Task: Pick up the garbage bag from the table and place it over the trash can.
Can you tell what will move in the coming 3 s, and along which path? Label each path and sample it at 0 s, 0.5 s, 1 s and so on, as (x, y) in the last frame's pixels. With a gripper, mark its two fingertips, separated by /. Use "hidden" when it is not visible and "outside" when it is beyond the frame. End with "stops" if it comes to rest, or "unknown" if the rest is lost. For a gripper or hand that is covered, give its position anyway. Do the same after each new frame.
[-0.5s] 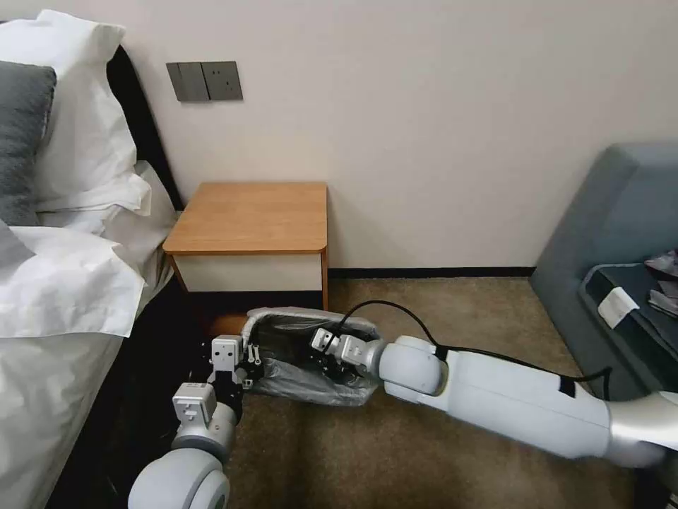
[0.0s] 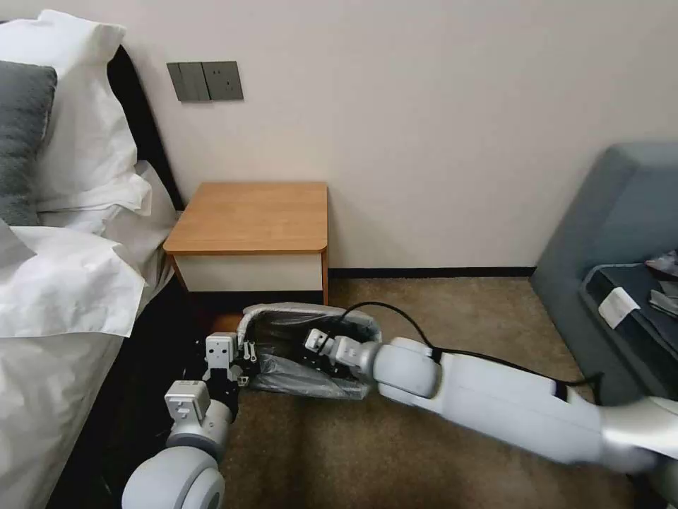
trash can lined with plastic bag: (308, 352) (320, 371) (327, 394) (328, 410) (328, 409) stops
robot's left gripper: (252, 320)/(254, 320) (260, 338)/(261, 338) (275, 377)/(276, 376) (276, 392)/(277, 392) (269, 392)/(291, 387) (255, 389)/(296, 380) (218, 335)/(265, 335)
robot's right gripper: (301, 347)/(301, 347) (333, 333)/(333, 333) (418, 243)/(397, 247) (435, 252)/(393, 257) (419, 267)/(376, 274) (411, 275)/(369, 282) (426, 325)/(380, 330)

